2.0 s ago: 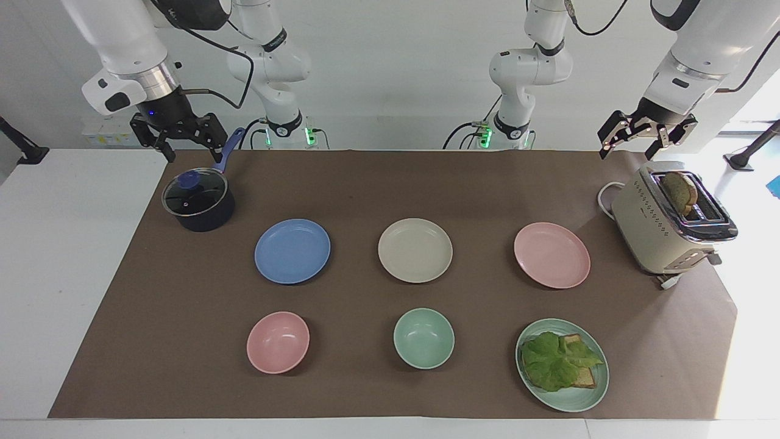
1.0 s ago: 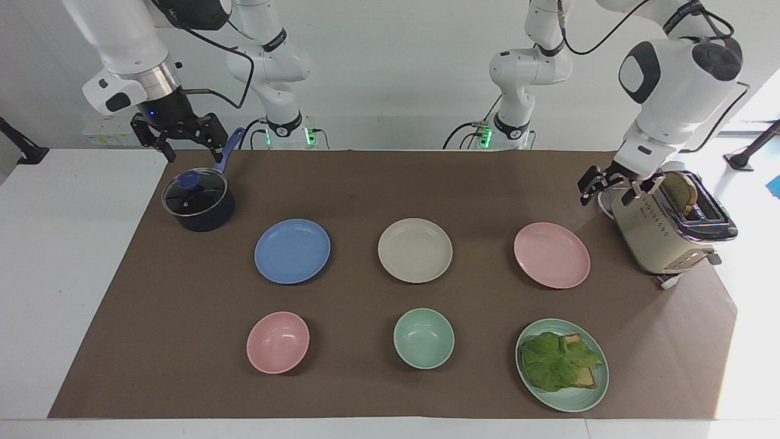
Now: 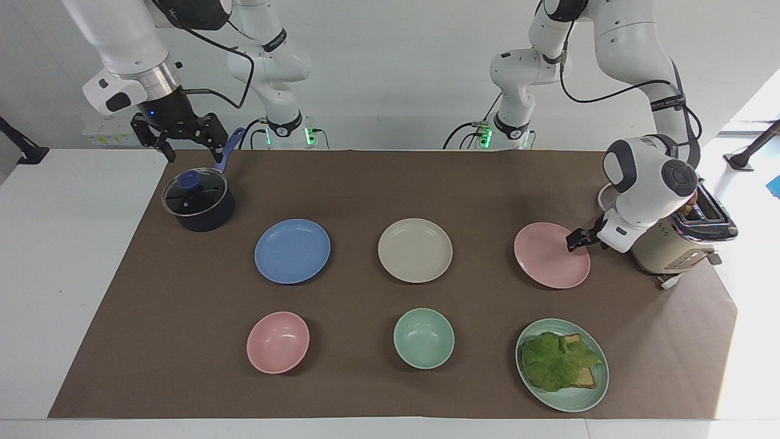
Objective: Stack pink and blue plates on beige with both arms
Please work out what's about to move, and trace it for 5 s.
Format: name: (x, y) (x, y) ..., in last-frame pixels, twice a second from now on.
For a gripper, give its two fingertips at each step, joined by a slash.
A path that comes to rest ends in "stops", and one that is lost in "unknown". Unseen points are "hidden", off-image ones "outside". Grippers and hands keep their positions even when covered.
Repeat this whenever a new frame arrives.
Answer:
pink plate: (552, 255) (552, 255) (548, 250) (532, 239) (483, 235) (426, 240) (417, 247) stops
robot's left gripper: (572, 249)/(603, 246) (568, 244)/(595, 241) (580, 243)/(582, 242) (574, 226)/(575, 226) (509, 221)/(510, 221) (450, 230)/(451, 229) (444, 234)/(456, 230) (473, 244)/(501, 236) (550, 221)/(587, 218) (586, 197)/(627, 196) (587, 196)/(629, 195)
robot's right gripper: (174, 159)/(218, 159) (174, 159)/(218, 159) (174, 159)/(218, 159) (174, 159)/(218, 159) (174, 159)/(218, 159) (174, 159)/(218, 159) (174, 172)/(218, 172) (196, 218)/(236, 218) (229, 252)/(264, 251) (247, 253)/(274, 251) (246, 254)/(263, 252)

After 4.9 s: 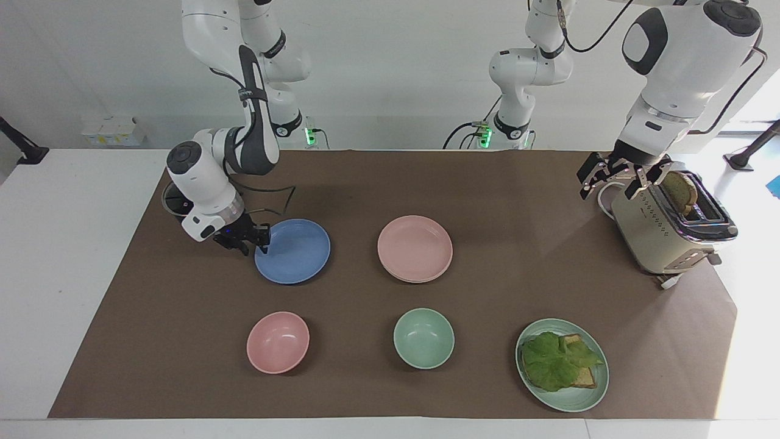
blue plate: (292, 251) (293, 251) (298, 245) (321, 240) (381, 240) (405, 243) (412, 246) stops
robot's right gripper: (248, 253)/(265, 251) (253, 256)/(261, 255) (259, 254)/(260, 254) (280, 243)/(282, 243) (343, 241)/(345, 241) (367, 245)/(368, 245) (375, 246)/(376, 246) (367, 249)/(385, 247) (327, 259)/(362, 257) (256, 249)/(294, 252) (219, 217)/(257, 221)

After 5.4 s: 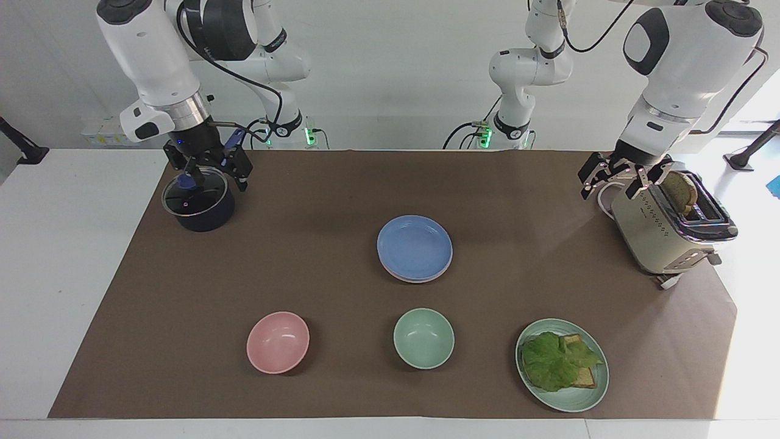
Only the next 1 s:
robot's right gripper: (203, 184)/(243, 189) (195, 168)/(235, 172) (194, 166)/(235, 171)

